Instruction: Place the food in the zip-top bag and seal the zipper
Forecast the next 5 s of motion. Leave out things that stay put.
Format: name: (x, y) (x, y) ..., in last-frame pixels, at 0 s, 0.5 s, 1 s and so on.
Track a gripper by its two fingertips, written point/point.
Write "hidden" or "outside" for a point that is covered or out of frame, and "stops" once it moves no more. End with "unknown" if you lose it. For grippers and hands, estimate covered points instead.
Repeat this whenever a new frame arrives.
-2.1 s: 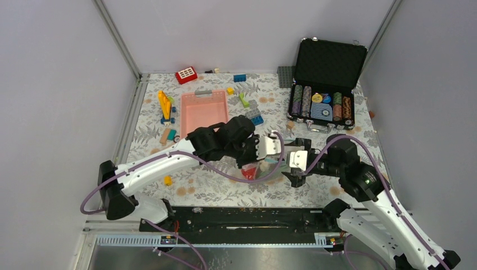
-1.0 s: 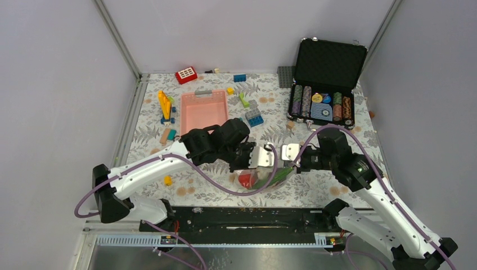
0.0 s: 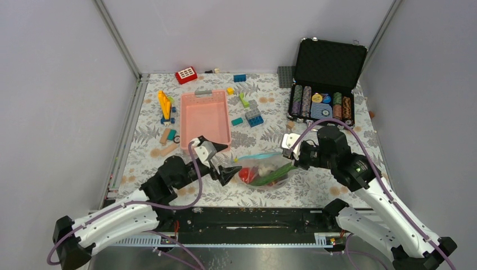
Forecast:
robot's left gripper: (228, 146)/(242, 166) (241, 151)/(249, 166) (246, 158)/(248, 164) (249, 160)/(249, 160) (251, 157)/(251, 157) (251, 160)/(251, 160) (251, 162)/(251, 162) (252, 164)/(252, 164) (250, 162)/(250, 163) (247, 161)/(247, 161) (244, 157)/(244, 157)
robot's right gripper: (283, 154)/(283, 154) (285, 153)/(285, 153) (285, 152)/(285, 152) (286, 152)/(286, 152) (278, 161)/(284, 146) (256, 159)/(257, 142) (245, 162)/(244, 148) (243, 158)/(243, 151) (243, 155)/(243, 155) (243, 154)/(243, 154) (243, 152)/(243, 151)

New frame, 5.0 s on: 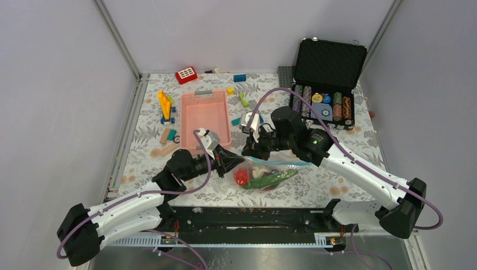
clear zip-top bag: (268, 173) (269, 174) (269, 173) (268, 172) (265, 172) (262, 171) (260, 171) (262, 171) (262, 171) (260, 171) (256, 171)
red toy tomato: (241, 177) (241, 179) (241, 179) (241, 178) (238, 179) (236, 179) (233, 179) stops
green toy cucumber: (271, 180) (271, 180) (271, 180) (270, 179) (268, 178) (265, 177) (263, 176) (264, 177) (263, 178) (261, 178) (259, 178)
white toy mushroom: (259, 172) (258, 172) (258, 172) (258, 172) (255, 171) (252, 170) (249, 170) stops
dark purple round toy food: (268, 184) (265, 186) (265, 186) (265, 185) (263, 184) (260, 184) (259, 183) stops
robot's left gripper: (244, 157)/(244, 157) (245, 156)/(249, 165) (253, 164)/(254, 164) (254, 161)/(254, 161) (251, 158)/(252, 158) (248, 155)/(248, 155) (244, 157)/(245, 157) (250, 153)/(253, 162) (255, 158)/(255, 159) (251, 158)/(251, 158) (248, 158)/(248, 158)

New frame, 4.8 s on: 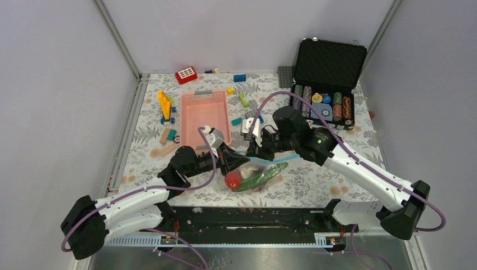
clear zip-top bag: (259, 171) (253, 170) (248, 170) (243, 169) (248, 163) (252, 158) (271, 150) (312, 137) (312, 137) (287, 142) (282, 144)
red toy tomato: (233, 180) (230, 180) (227, 180) (222, 180) (227, 175) (232, 170) (253, 159) (295, 142) hidden hidden hidden
green toy cucumber: (260, 178) (257, 178) (254, 177) (250, 176) (254, 171) (258, 166) (277, 159) (317, 149) (321, 145) hidden (283, 157)
white toy mushroom: (248, 172) (245, 172) (241, 172) (237, 171) (242, 166) (247, 161) (268, 153) (312, 141) hidden hidden (300, 151)
dark purple round toy food: (257, 183) (254, 183) (251, 183) (248, 182) (253, 177) (259, 172) (279, 165) (322, 158) (320, 162) (303, 164) (302, 164)
robot's left gripper: (250, 157)/(250, 157) (245, 157)/(245, 157) (238, 156)/(238, 156) (231, 150)/(231, 150) (223, 146)/(223, 146) (224, 146)/(224, 146) (225, 143)/(240, 156) (223, 141)/(238, 154) (220, 141)/(236, 153) (210, 142)/(228, 148) (196, 146)/(216, 147)
robot's right gripper: (247, 154)/(247, 152) (253, 157)/(253, 156) (260, 157)/(261, 155) (267, 154)/(268, 153) (277, 148)/(278, 147) (279, 142)/(280, 141) (305, 136)/(306, 135) (357, 137)/(359, 137) (304, 154)/(305, 153) (262, 165)/(263, 164) (254, 162)/(267, 154)

